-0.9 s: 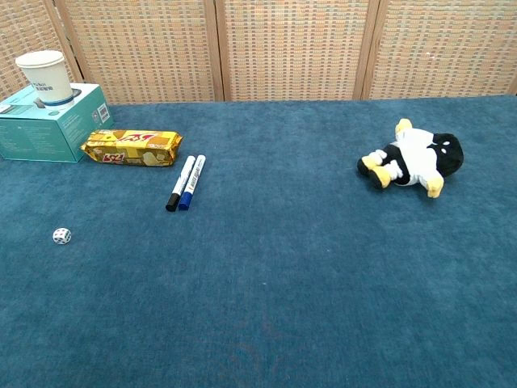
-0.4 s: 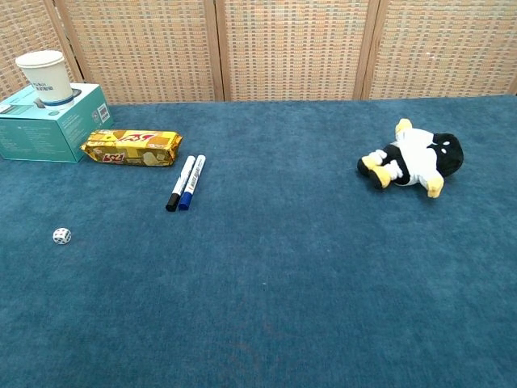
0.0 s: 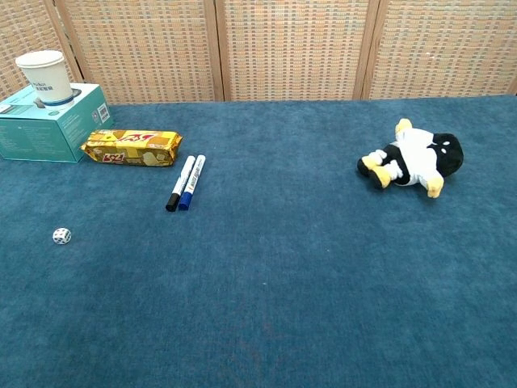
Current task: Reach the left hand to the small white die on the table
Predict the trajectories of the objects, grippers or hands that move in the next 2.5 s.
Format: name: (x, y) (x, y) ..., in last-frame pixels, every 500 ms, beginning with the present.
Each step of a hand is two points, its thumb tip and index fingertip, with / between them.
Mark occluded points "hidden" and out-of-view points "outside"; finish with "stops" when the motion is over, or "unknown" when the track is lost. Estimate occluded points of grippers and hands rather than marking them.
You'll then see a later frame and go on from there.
small white die: (62, 236) (62, 236) (62, 236) (62, 236) (66, 220) (79, 153)
left robot hand: outside (27, 235)/(47, 205) (46, 240)/(62, 222) (55, 242)/(68, 230) (63, 224)/(69, 213) (76, 158)/(82, 144)

